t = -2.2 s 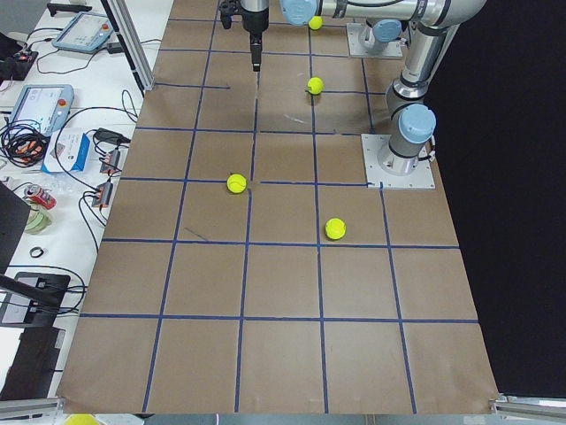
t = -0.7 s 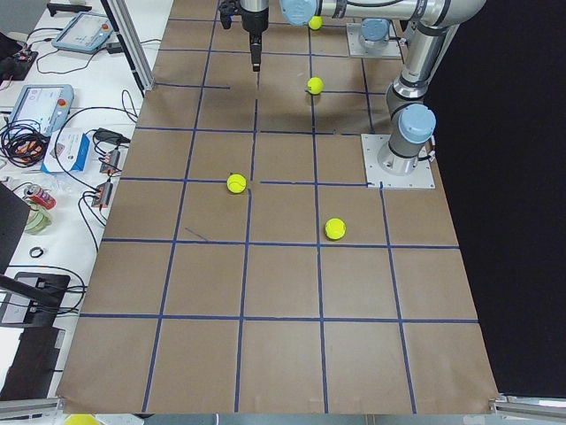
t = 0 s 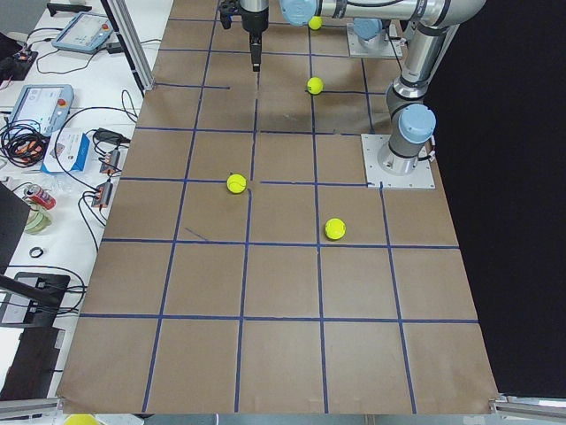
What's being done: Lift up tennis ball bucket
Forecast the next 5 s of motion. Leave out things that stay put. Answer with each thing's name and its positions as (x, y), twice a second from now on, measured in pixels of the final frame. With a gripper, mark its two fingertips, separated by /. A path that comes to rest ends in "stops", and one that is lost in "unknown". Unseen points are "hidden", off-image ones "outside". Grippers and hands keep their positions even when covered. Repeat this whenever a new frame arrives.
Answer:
clear tennis ball can: hidden hidden hidden hidden hidden hidden (215, 11) (229, 42) (244, 73) (252, 89) (254, 92)
robot's right gripper: outside outside outside outside outside outside (221, 17)/(211, 12) (234, 57)/(220, 55) (253, 89)/(237, 89) (262, 99)/(245, 100) (261, 94)/(240, 94)

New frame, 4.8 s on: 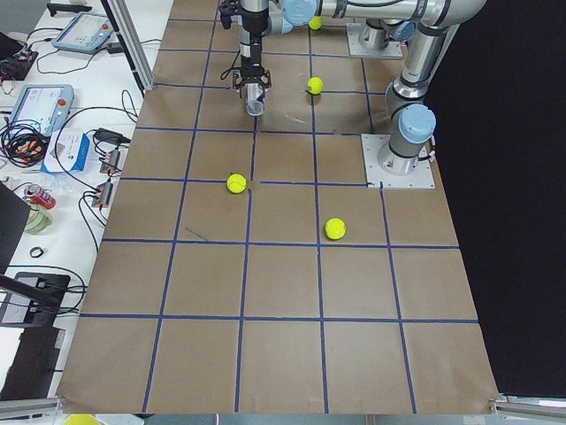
robot's left gripper: (257, 71)/(257, 53) (257, 71)/(257, 53) (257, 72)/(257, 54) (257, 71)/(257, 53) (260, 82)/(259, 64) (261, 104)/(260, 84) (260, 108)/(258, 86) (258, 107)/(255, 85) (253, 112)/(251, 91) (253, 108)/(250, 87) (252, 101)/(250, 88)
robot's right gripper: (264, 97)/(243, 98) (256, 81)/(235, 79) (253, 49)/(235, 44) (257, 20)/(248, 11) (260, 0)/outside outside outside outside outside outside outside

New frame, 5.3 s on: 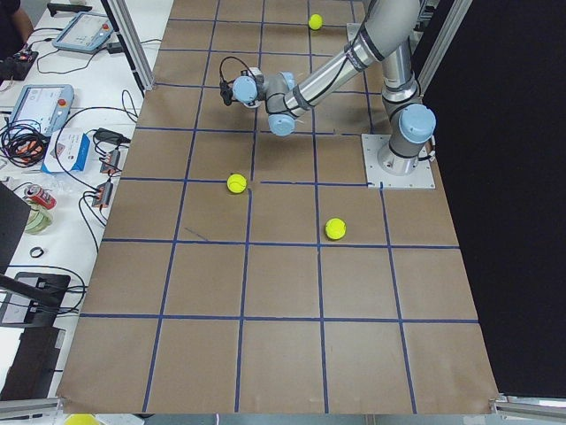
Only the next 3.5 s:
clear tennis ball can: (252, 87) (240, 77) (228, 66) (222, 65) (221, 74) (220, 83) (219, 89) (219, 89)
robot's left gripper: (250, 90)/(249, 86) (242, 71)/(241, 69) (224, 53)/(223, 52) (219, 52)/(219, 51) (218, 59)/(218, 58) (218, 65)/(218, 65) (216, 66)/(218, 60) (219, 52)/(222, 37)

